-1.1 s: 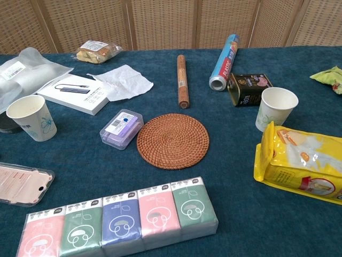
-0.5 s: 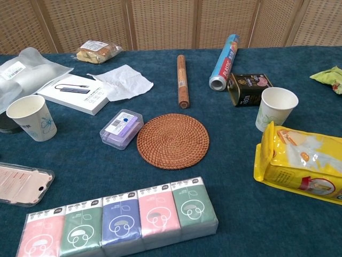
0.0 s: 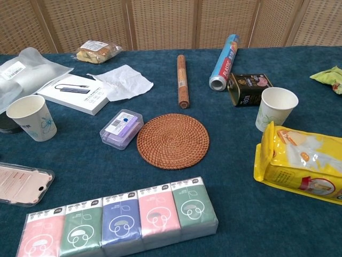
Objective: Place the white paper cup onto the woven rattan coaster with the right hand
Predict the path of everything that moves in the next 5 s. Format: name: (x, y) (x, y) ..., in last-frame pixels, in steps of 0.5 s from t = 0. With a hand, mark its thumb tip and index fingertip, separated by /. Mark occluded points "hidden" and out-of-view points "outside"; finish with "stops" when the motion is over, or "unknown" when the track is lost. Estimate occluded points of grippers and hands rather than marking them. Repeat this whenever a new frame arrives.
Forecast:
white paper cup with green flower: (276, 110) (276, 110) (276, 110) (276, 110) (276, 110) (276, 110) (276, 110) (277, 110) (276, 108) (238, 100) (206, 104)
five-fingered robot hand: outside outside (309, 116)/(282, 49) (297, 116)/(270, 56) (281, 117)/(255, 67) (282, 118)/(259, 78) (280, 118)/(262, 87) (280, 117)/(267, 89) (277, 114)/(267, 87) (241, 106)/(229, 78) (209, 110)/(197, 81)

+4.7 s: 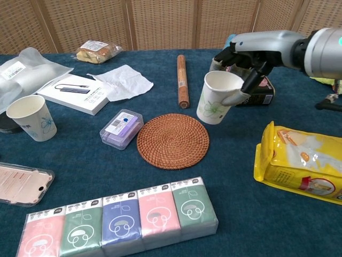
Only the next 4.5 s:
white paper cup with green flower: (219, 97) (197, 109) (181, 120) stops
five-fingered robot hand: (222, 103)/(210, 73) (200, 115)/(188, 86) (184, 127)/(171, 98) (187, 133)/(167, 100) (192, 134)/(168, 94) (203, 127)/(178, 85) (264, 99)/(248, 48) (300, 82)/(290, 26) outside outside

